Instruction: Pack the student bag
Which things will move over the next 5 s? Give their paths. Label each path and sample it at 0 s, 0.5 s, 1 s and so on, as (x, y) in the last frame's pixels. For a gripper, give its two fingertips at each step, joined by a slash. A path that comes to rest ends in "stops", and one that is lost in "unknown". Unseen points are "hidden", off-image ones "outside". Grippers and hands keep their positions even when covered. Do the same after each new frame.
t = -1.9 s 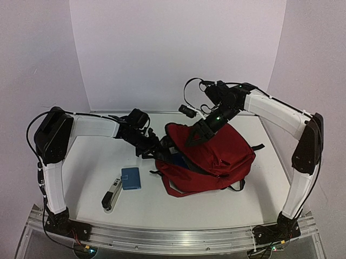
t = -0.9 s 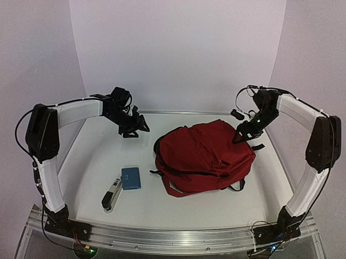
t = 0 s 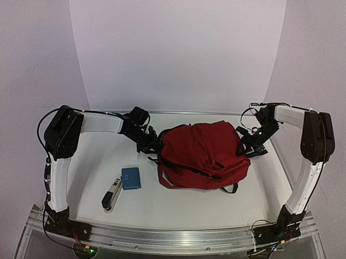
red backpack: (203, 155) (198, 152) (198, 152) (198, 152) (197, 152) (197, 152) (197, 152) (197, 152) (198, 152) (200, 152) (205, 150)
robot's left gripper: (158, 152)/(162, 150) (140, 125)/(152, 121) (195, 150)/(202, 158) (202, 173)/(204, 181) (207, 172)/(207, 179) (208, 173)/(208, 180) (206, 175)/(207, 178) (199, 176)/(199, 176) (194, 170)/(194, 170) (180, 165)/(180, 165) (166, 159)/(166, 159)
robot's right gripper: (237, 155)/(243, 156) (231, 149)/(240, 153) (232, 158)/(239, 162) (234, 160)/(242, 164) (238, 157)/(246, 162) (236, 160)/(244, 164) (234, 163)/(242, 167) (240, 166)/(240, 166) (240, 165)/(240, 165) (243, 163)/(243, 163) (249, 153)/(249, 153)

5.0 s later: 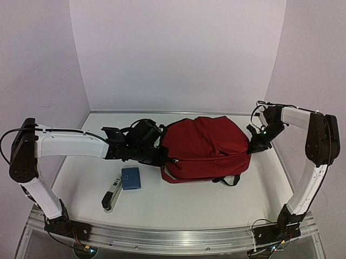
red backpack: (205, 150) (207, 150) (209, 149) (209, 149) (207, 150) (208, 153) (210, 156) (210, 156) (213, 159) (216, 160) (218, 161)
robot's left gripper: (166, 159)/(166, 159) (180, 160)/(180, 160) (176, 160)/(176, 160) (174, 160)/(174, 160) (170, 158)/(170, 158) (159, 152)/(159, 152) (166, 152)/(166, 152) (166, 152)/(166, 152) (161, 149)/(161, 149) (173, 149)/(173, 149) (173, 149)/(173, 149)
robot's right gripper: (249, 152)/(249, 152) (252, 133)/(262, 132) (208, 155)/(214, 146) (189, 173)/(193, 163) (194, 163)/(194, 163) (214, 163)/(214, 163) (200, 165)/(205, 151) (185, 166)/(185, 166) (211, 176)/(211, 176) (210, 174)/(213, 159) (182, 173)/(186, 164)

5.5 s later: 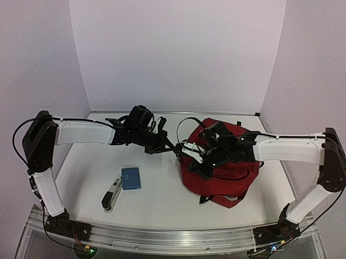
red backpack: (219, 161) (222, 162) (220, 163) (215, 163) (214, 163) (211, 164) (191, 166) (185, 166) stops
robot's left gripper: (173, 148)/(173, 148) (181, 146)/(181, 146) (184, 143)/(184, 143) (157, 130)/(163, 127) (161, 151)/(179, 144) (170, 167)/(173, 166) (158, 137)/(159, 137) (138, 140)/(150, 134) (138, 167)/(152, 160) (139, 166)/(152, 159) (142, 163)/(143, 163)
robot's right gripper: (188, 170)/(188, 170) (201, 188)/(201, 188) (204, 189)/(204, 189) (167, 168)/(169, 158) (217, 121)/(231, 115) (225, 138)/(234, 136) (224, 171)/(230, 167) (216, 159)/(221, 152) (190, 176)/(193, 167) (186, 181)/(189, 173) (188, 170)/(188, 170)

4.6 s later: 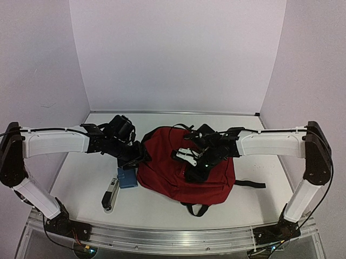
robot's left gripper: (139, 166)/(151, 160) (141, 163)/(141, 163) (133, 157)/(139, 154) (152, 141)/(163, 142) (168, 158)/(177, 163) (177, 163)/(177, 163) (176, 166)/(176, 166) (188, 163)/(189, 163) (188, 161)/(197, 167) (180, 138)/(193, 138) (183, 143)/(196, 142)
robot's right gripper: (187, 180)/(189, 174) (189, 168)/(189, 168) (190, 158)/(190, 158) (184, 157)/(184, 157) (186, 156)/(186, 156) (188, 151)/(188, 151) (198, 133)/(198, 133) (198, 123)/(198, 123) (193, 123)/(200, 120) (204, 123)/(214, 122) (202, 130)/(211, 130)

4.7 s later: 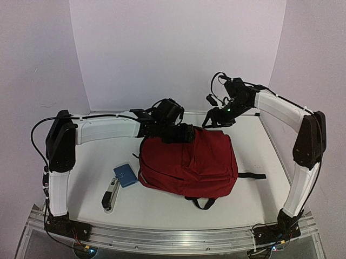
robot's left gripper: (180, 139)/(194, 138) (184, 145)/(191, 145) (181, 145)/(182, 145) (179, 145)/(180, 145) (178, 145)/(179, 145) (177, 147)/(177, 147) (177, 146)/(177, 146) (178, 147)/(178, 147) (180, 147)/(189, 144) (133, 160)/(153, 152) (97, 200)/(120, 195)
robot's right gripper: (204, 127)/(213, 126) (200, 132)/(209, 132) (188, 142)/(198, 141) (187, 148)/(196, 145) (197, 146)/(197, 146) (189, 146)/(200, 143) (191, 149)/(197, 147) (200, 139)/(200, 139) (205, 138)/(205, 138) (203, 142)/(203, 142) (204, 141)/(204, 141)

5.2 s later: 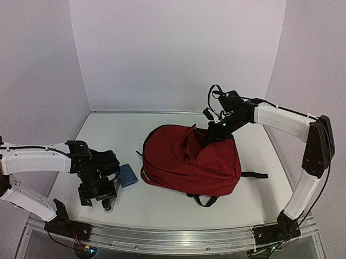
black and white stapler: (111, 195) (115, 195) (115, 195) (115, 194) (126, 178) (132, 166) (107, 175) (109, 177) (110, 177) stops
blue wallet: (126, 175) (126, 175) (126, 175) (126, 175) (136, 167) (141, 160) (134, 161) stops
robot's left gripper: (92, 205)/(112, 200) (112, 197)/(128, 195) (113, 201)/(125, 198) (112, 200)/(120, 198) (118, 173)/(126, 171) (132, 144)/(139, 143) (100, 162)/(106, 161) (102, 168)/(111, 164) (102, 180)/(116, 175) (108, 178)/(120, 173) (110, 179)/(117, 177)

